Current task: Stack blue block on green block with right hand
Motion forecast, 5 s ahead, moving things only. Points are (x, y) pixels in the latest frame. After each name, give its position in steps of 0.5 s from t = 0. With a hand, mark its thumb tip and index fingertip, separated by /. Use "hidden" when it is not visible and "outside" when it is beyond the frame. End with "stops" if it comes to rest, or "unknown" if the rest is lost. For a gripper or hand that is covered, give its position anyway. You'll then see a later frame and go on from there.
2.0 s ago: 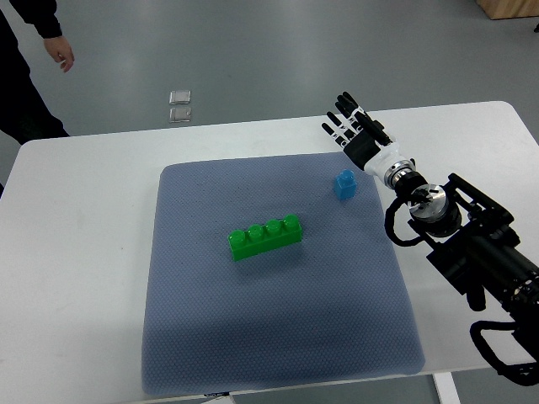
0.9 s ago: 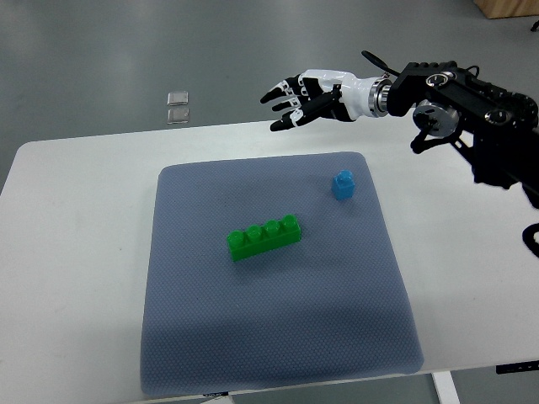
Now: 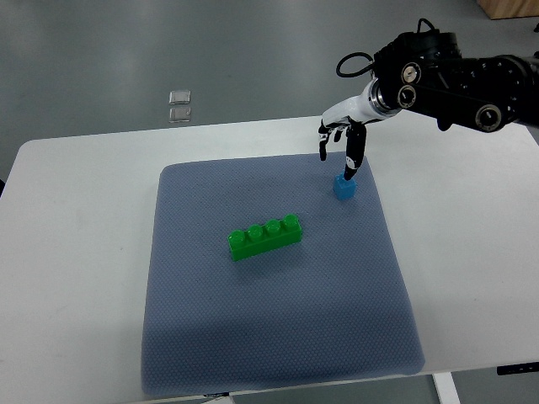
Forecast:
small blue block: (344, 185) (344, 185) (344, 185) (343, 185) (343, 185) (343, 185) (344, 185) (343, 184) (301, 144) (263, 147) (226, 163)
black and white robot hand: (347, 178)/(323, 160) (337, 194)/(318, 173) (343, 195)/(325, 177) (349, 197)/(333, 180) (350, 195)/(334, 180) (349, 194)/(334, 179) (340, 191)/(329, 180) (339, 189)/(329, 179) (298, 148)/(284, 141) (260, 153)/(245, 145) (223, 170)/(207, 161)

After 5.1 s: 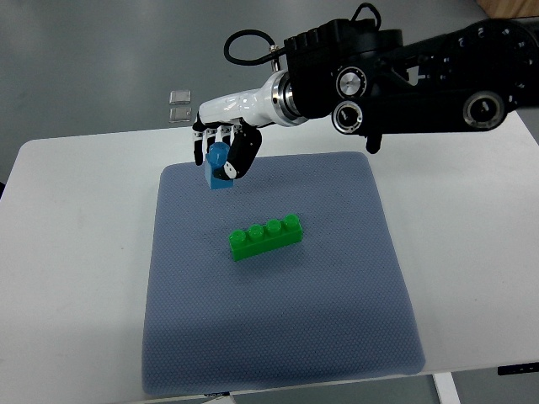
small blue block: (218, 166) (249, 185) (270, 195) (277, 203) (274, 210) (272, 214) (276, 214) (277, 218) (276, 221) stops
black and white robot hand: (216, 173)/(199, 164) (246, 193)/(231, 183) (266, 202)/(252, 192) (273, 209)/(260, 199) (271, 216)/(258, 207) (270, 221)/(256, 211) (274, 221)/(259, 211) (277, 226)/(263, 216) (276, 229)/(262, 220) (275, 233)/(260, 223) (276, 235)/(261, 225)

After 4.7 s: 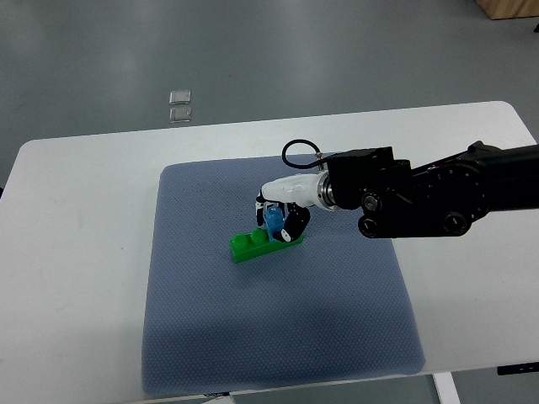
black and white robot hand: (275, 235)/(260, 225) (277, 235)/(262, 224) (278, 236)/(263, 224) (280, 241)/(264, 225) (282, 251)/(262, 228) (282, 250)/(258, 224) (280, 233)/(253, 209) (278, 221)/(252, 196) (278, 213)/(254, 189) (287, 194)/(265, 172) (315, 160)/(295, 139)

